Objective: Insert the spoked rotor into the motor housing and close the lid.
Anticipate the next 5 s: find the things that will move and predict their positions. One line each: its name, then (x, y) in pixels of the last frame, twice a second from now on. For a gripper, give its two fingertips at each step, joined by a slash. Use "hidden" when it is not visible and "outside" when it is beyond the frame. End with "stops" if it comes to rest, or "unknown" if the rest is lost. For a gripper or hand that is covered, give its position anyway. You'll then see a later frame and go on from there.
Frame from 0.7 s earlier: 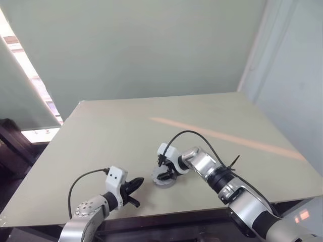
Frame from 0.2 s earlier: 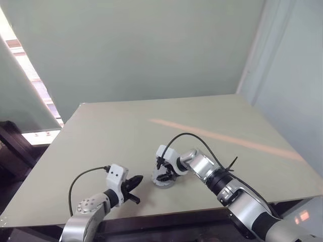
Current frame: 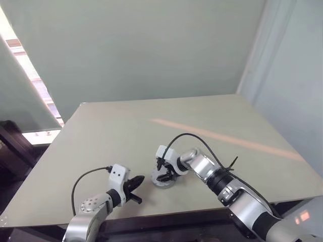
round grey motor housing: (164, 177) (165, 179) (167, 181) (167, 182) (167, 182) (169, 183) (170, 183) (170, 182) (169, 181) (169, 181) (166, 180)
left gripper: (144, 176)/(141, 179) (141, 175)/(137, 179) (138, 174)/(135, 178) (142, 174)/(138, 178) (151, 173)/(147, 177) (158, 176)/(154, 180) (161, 178)/(157, 181) (161, 177)/(157, 181) (161, 177)/(157, 181) (161, 177)/(157, 181) (157, 177)/(153, 181)
right gripper: (156, 179)/(158, 164) (159, 181)/(161, 164) (161, 183)/(163, 165) (161, 185)/(164, 167) (161, 185)/(164, 169) (162, 185)/(165, 170) (161, 185)/(167, 170) (169, 172)/(174, 165) (177, 170)/(186, 173) (171, 175)/(182, 182) (171, 175)/(176, 181)

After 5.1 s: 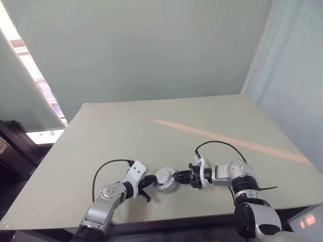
round grey motor housing: (165, 180) (162, 180) (160, 181) (156, 179) (150, 173) (149, 172) (148, 170) (135, 162) (119, 152) (120, 161) (120, 162)
left gripper: (156, 176)/(152, 180) (151, 174)/(142, 175) (144, 172)/(131, 173) (142, 169)/(136, 176) (145, 166)/(140, 177) (148, 161)/(142, 175) (147, 160)/(143, 172) (132, 154)/(130, 165) (114, 145)/(114, 156) (118, 153)/(117, 164) (120, 154)/(118, 164)
right gripper: (172, 175)/(175, 180) (170, 176)/(172, 181) (168, 176)/(170, 181) (164, 175)/(166, 180) (159, 170)/(160, 175) (158, 169)/(160, 174) (158, 167)/(160, 172) (160, 165)/(166, 165) (164, 163)/(174, 157) (161, 175)/(171, 160) (161, 176)/(171, 161)

